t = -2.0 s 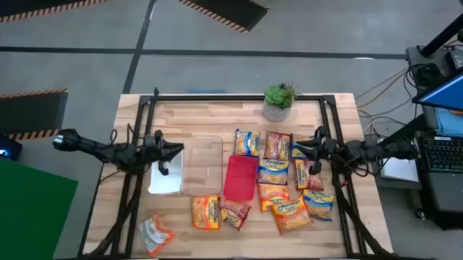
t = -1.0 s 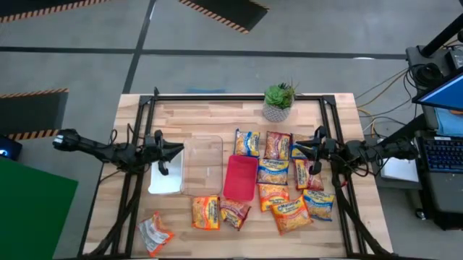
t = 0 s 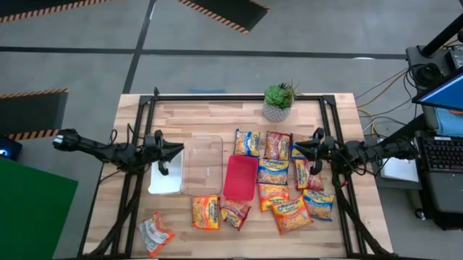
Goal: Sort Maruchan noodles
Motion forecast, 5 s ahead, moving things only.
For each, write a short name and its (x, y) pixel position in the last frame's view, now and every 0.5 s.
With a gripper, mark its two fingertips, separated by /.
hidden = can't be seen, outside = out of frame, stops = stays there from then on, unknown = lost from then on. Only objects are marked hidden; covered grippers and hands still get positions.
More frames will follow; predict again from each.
robot's left gripper: (184, 145)/(184, 147) (184, 145)/(184, 147) (184, 145)/(184, 147) (184, 145)/(184, 147) (184, 145)/(184, 147) (183, 144)/(184, 146) (180, 140)/(180, 142) (182, 134)/(182, 136) (199, 139)/(199, 141) (201, 143)/(202, 145) (200, 139)/(200, 141)
robot's right gripper: (292, 148)/(293, 146) (291, 150)/(291, 148) (291, 150)/(291, 148) (291, 150)/(291, 148) (291, 150)/(291, 148) (291, 149)/(292, 146) (296, 141)/(296, 139) (293, 138)/(293, 137) (287, 145)/(288, 144) (290, 151)/(291, 150) (287, 151)/(293, 149)

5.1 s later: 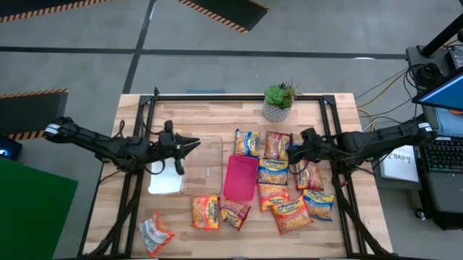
dark red noodle packet: (278, 146) (278, 146) (278, 146) (278, 146) (276, 146) (274, 144) (263, 144) (242, 151) (220, 152) (203, 148) (200, 152)
robot's left gripper: (200, 140)/(201, 142) (200, 139)/(200, 141) (200, 138)/(201, 140) (201, 138)/(202, 140) (201, 138)/(202, 140) (201, 137)/(202, 139) (201, 137)/(202, 139) (200, 138)/(200, 140) (191, 146)/(191, 148) (185, 150)/(185, 153) (185, 150)/(185, 153)
robot's right gripper: (286, 151)/(293, 149) (285, 148)/(295, 145) (283, 142)/(292, 140) (279, 146)/(287, 144) (275, 147)/(282, 146) (277, 143)/(277, 143) (268, 143)/(268, 143) (246, 152)/(246, 152) (226, 153)/(226, 153) (206, 148)/(206, 148) (200, 152)/(200, 152)

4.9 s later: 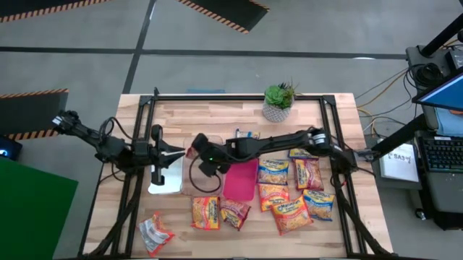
robot's left gripper: (185, 150)/(185, 153) (185, 151)/(185, 153) (186, 151)/(186, 153) (190, 153)/(191, 155) (205, 159)/(205, 161) (214, 170)/(214, 173) (219, 174)/(219, 176) (221, 172)/(221, 174) stops
robot's right gripper: (201, 152)/(201, 152) (202, 146)/(202, 146) (203, 147)/(201, 144) (219, 150)/(218, 149) (244, 170)/(244, 170) (274, 175)/(274, 175) (286, 174)/(288, 172) (281, 175)/(290, 171) (278, 172)/(286, 169) (280, 168)/(280, 168) (276, 161)/(276, 161)

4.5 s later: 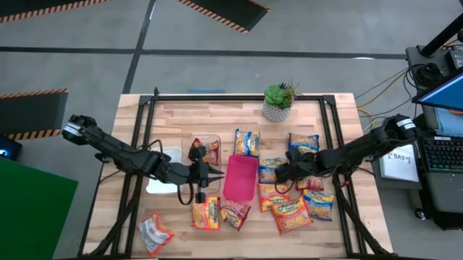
blue noodle packet: (273, 171) (270, 165) (266, 160) (252, 159) (241, 161) (238, 161) (237, 161) (238, 161) stops
robot's left gripper: (224, 174)/(224, 176) (223, 175)/(223, 177) (225, 182)/(225, 184) (222, 182)/(222, 184) (215, 175)/(215, 178) (215, 177)/(215, 179) (217, 179)/(217, 181) (224, 175)/(224, 177) (232, 150)/(233, 157) (238, 141)/(240, 151) (237, 139)/(240, 151)
robot's right gripper: (280, 168)/(280, 168) (276, 161)/(276, 161) (271, 156)/(271, 156) (257, 156)/(257, 156) (246, 156)/(246, 156) (243, 158)/(243, 158) (243, 155)/(243, 155) (254, 161)/(254, 161) (258, 161)/(258, 161) (264, 149)/(264, 149) (263, 156)/(263, 156)

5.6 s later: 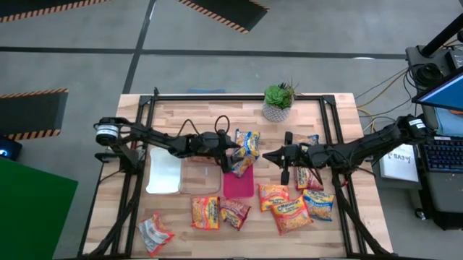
blue noodle packet: (242, 162) (243, 160) (244, 156) (246, 150) (247, 147) (246, 143) (246, 139) (245, 139) (242, 142) (244, 152) (244, 154)
robot's left gripper: (240, 147)/(243, 158) (242, 150)/(243, 154) (243, 148)/(243, 148) (244, 144)/(244, 144) (245, 140)/(245, 140) (245, 137)/(245, 137) (243, 131)/(243, 131) (243, 130)/(243, 130) (243, 137)/(243, 137) (242, 149)/(242, 149) (240, 150)/(240, 150)
robot's right gripper: (262, 156)/(262, 156) (263, 156)/(263, 156) (263, 158)/(263, 156) (266, 162)/(269, 154) (261, 157)/(264, 148) (250, 157)/(253, 146) (254, 154)/(257, 144) (250, 149)/(254, 139) (248, 144)/(248, 143) (251, 150)/(251, 150) (249, 154)/(249, 154)

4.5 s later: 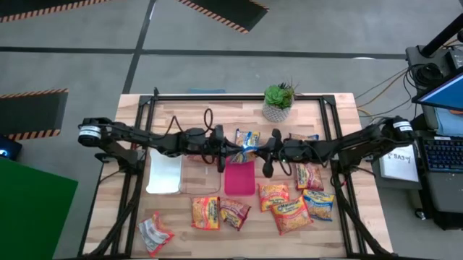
dark red noodle packet: (308, 175) (308, 175) (308, 175) (308, 175) (308, 175) (308, 175) (308, 175) (308, 175) (308, 175) (307, 174) (300, 169)
robot's left gripper: (242, 149)/(242, 149) (240, 150)/(240, 150) (238, 147)/(238, 147) (233, 151)/(233, 151) (231, 147)/(231, 147) (230, 143)/(232, 148) (227, 138)/(229, 144) stops
robot's right gripper: (251, 150)/(251, 150) (249, 154)/(249, 154) (246, 157)/(246, 157) (248, 154)/(248, 154) (247, 157)/(249, 152) (253, 153)/(257, 146) (264, 169)/(266, 165) (290, 183)/(297, 180) (297, 173)/(303, 170) (294, 174)/(300, 170) (293, 171)/(293, 171)

